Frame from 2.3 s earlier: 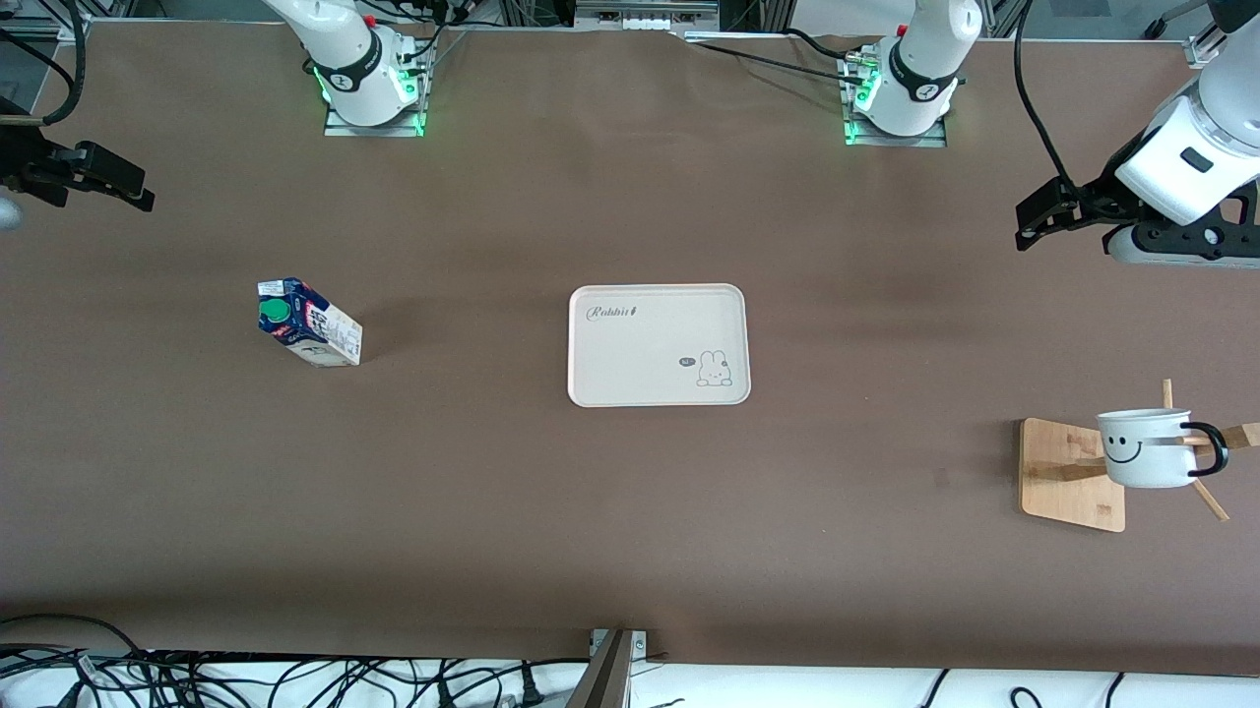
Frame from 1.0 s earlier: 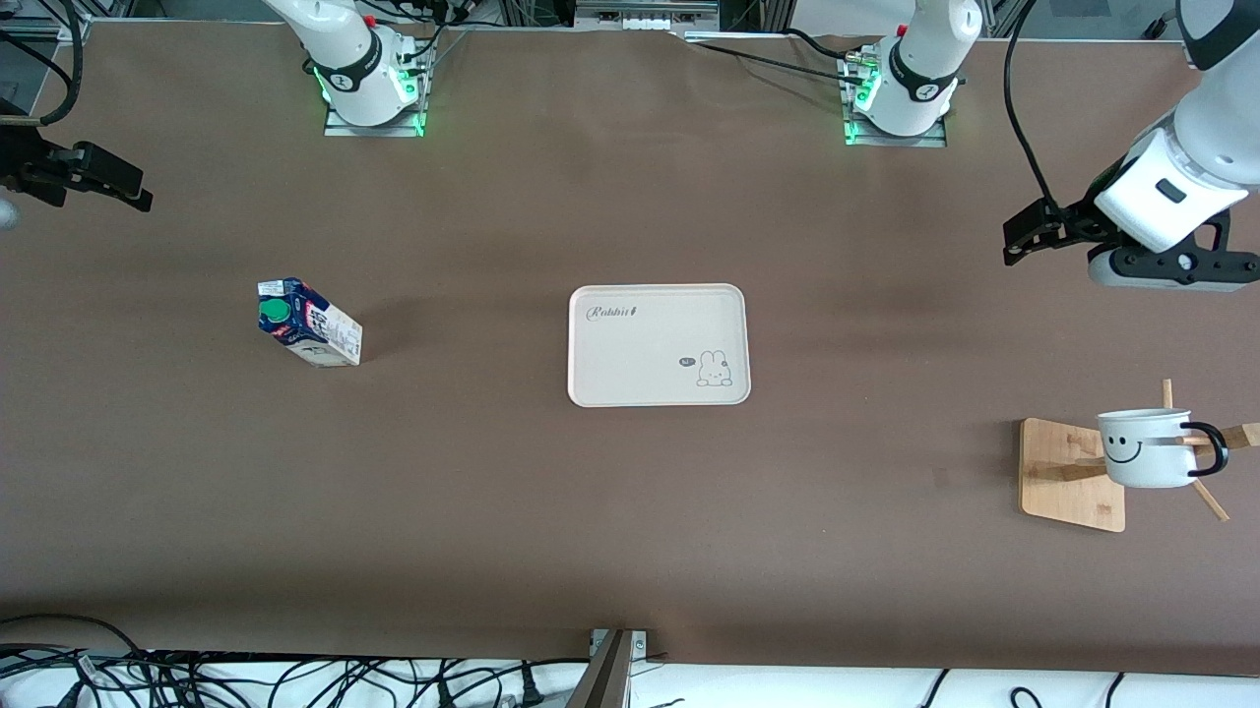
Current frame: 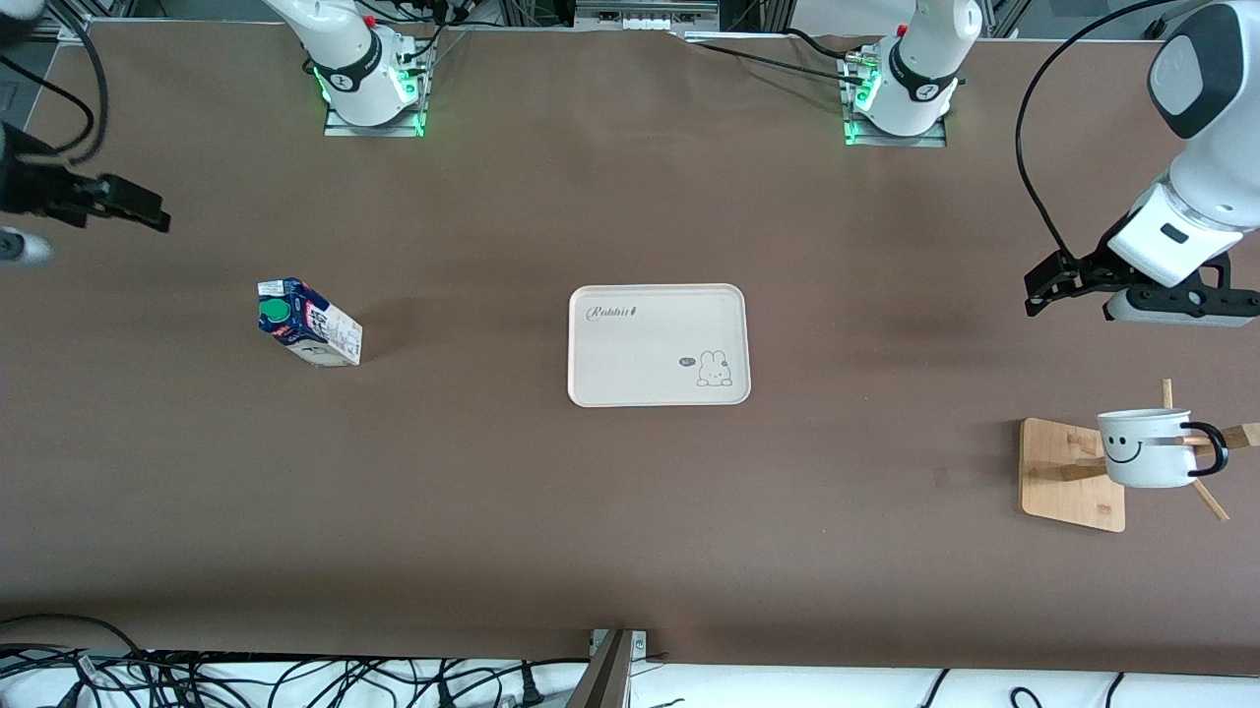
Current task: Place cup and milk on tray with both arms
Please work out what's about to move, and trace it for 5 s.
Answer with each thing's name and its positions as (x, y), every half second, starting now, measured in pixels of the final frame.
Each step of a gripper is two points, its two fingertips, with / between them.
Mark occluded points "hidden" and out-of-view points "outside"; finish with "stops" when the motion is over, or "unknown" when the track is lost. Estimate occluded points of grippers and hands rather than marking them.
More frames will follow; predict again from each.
blue and white milk carton: (311, 324) (311, 324) (311, 324) (310, 327) (308, 334) (390, 332) (520, 325) (577, 327) (596, 330) stops
robot's left gripper: (1030, 310)/(1101, 315) (1035, 326)/(1106, 327) (1029, 348)/(1096, 347) (1072, 359)/(1146, 357) (1058, 367)/(1129, 366) (1060, 380)/(1132, 379) (1077, 389)/(1153, 389) (1072, 399)/(1145, 399) (1095, 420)/(1175, 422) (1102, 424)/(1183, 426) (1111, 432)/(1155, 433)
robot's right gripper: (88, 220)/(164, 224) (178, 289)/(243, 292) (224, 303)/(282, 305) (257, 303)/(312, 304) (274, 307)/(306, 306) (315, 319)/(335, 315) (495, 295)/(514, 290) (584, 302)/(605, 297) (576, 314)/(596, 310) (576, 315)/(596, 311) (585, 309)/(605, 305)

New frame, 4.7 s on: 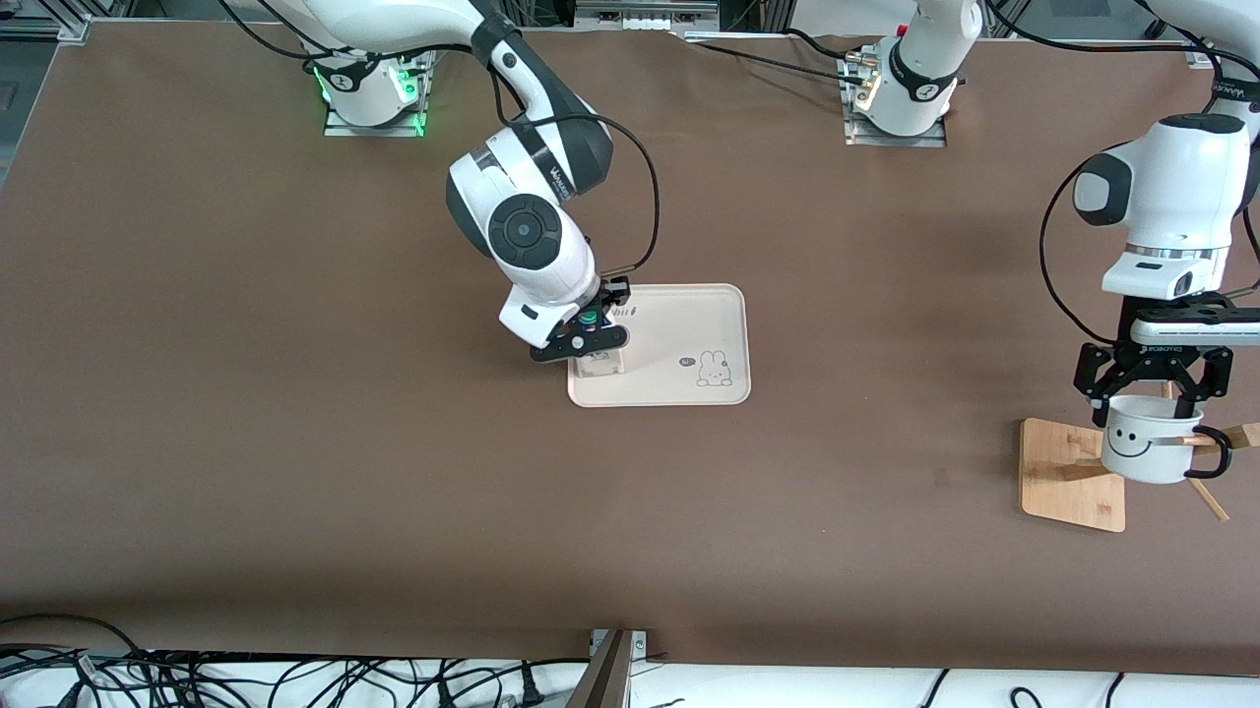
white smiley mug: (1156, 441) (1161, 452) (1163, 458) (1154, 460) (1154, 460) (1143, 458) (1116, 453) (1008, 425) (947, 382) (893, 349) (840, 319)
robot's left gripper: (1101, 426)/(1178, 427) (1113, 434)/(1130, 434) (1113, 433)/(1120, 433) (1103, 434)/(1109, 435) (1104, 433)/(1110, 434) (1092, 432)/(1099, 432) (1074, 426)/(1081, 427) (968, 399)/(974, 400) (920, 350)/(925, 351) (865, 306)/(870, 306) (801, 265)/(806, 266)
robot's right gripper: (580, 312)/(600, 308) (583, 310)/(605, 306) (560, 305)/(616, 294) (436, 289)/(505, 286) (215, 293)/(287, 297) (130, 269)/(209, 272) (110, 247)/(185, 252) (101, 244)/(177, 248) (106, 245)/(183, 248) (98, 244)/(175, 249) (92, 246)/(168, 252)

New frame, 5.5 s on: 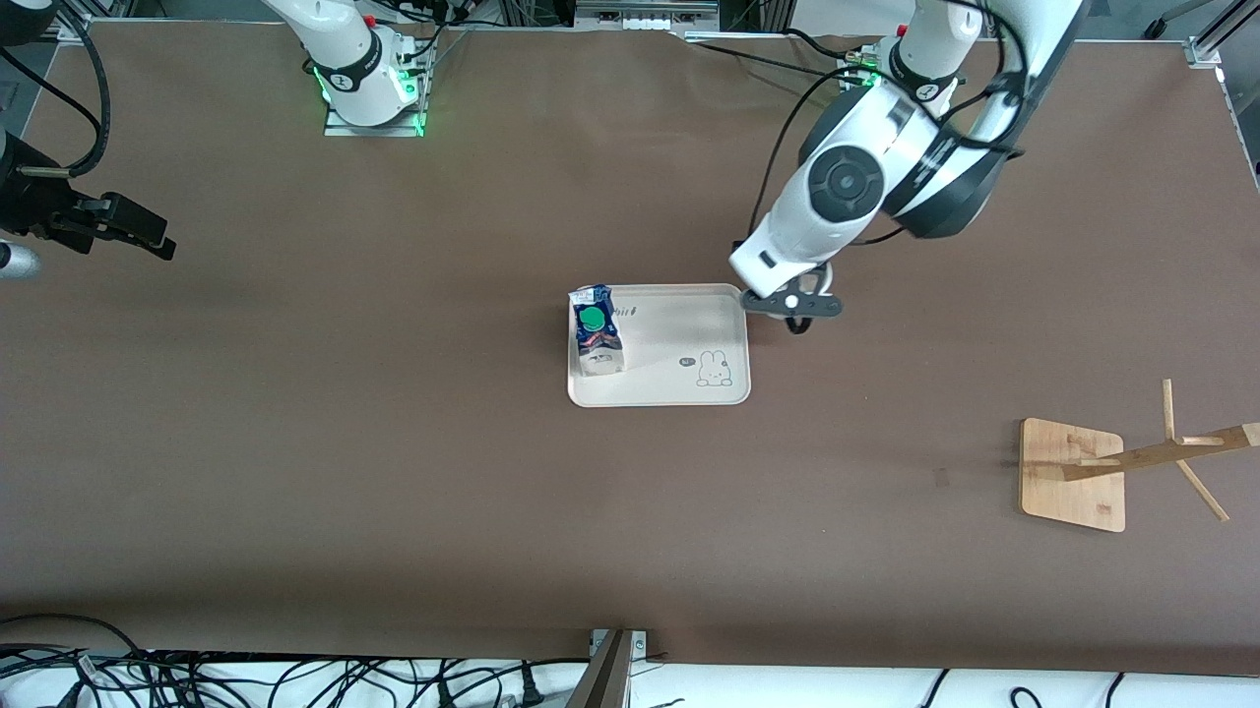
white smiley mug: (791, 291) (747, 288) (723, 297) (713, 316) stops
robot's left gripper: (761, 268)/(766, 268) (711, 268)/(715, 269) (691, 278)/(695, 279) (680, 301)/(684, 301) (679, 311)/(692, 312) (654, 313)/(705, 314) (684, 286)/(745, 285) (752, 271)/(820, 273) (901, 288)/(978, 275) (976, 298)/(1052, 282) (1025, 308)/(1099, 300)

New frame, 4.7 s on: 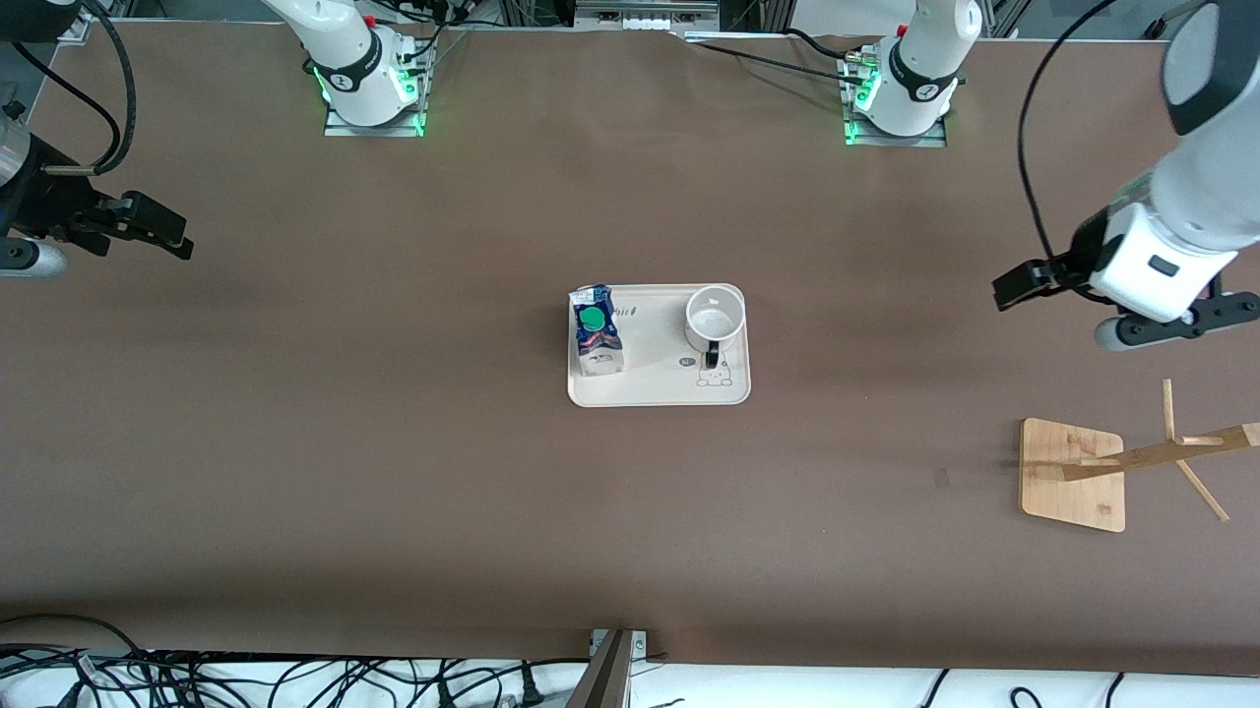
robot's left gripper: (999, 301)/(1073, 286) (1043, 310)/(1117, 305) (1079, 323)/(1155, 316) (1058, 308)/(1131, 309) (1055, 302)/(1128, 303) (1065, 287)/(1141, 289) (1060, 263)/(1140, 262) (1075, 248)/(1152, 243) (1060, 247)/(1138, 245) stops

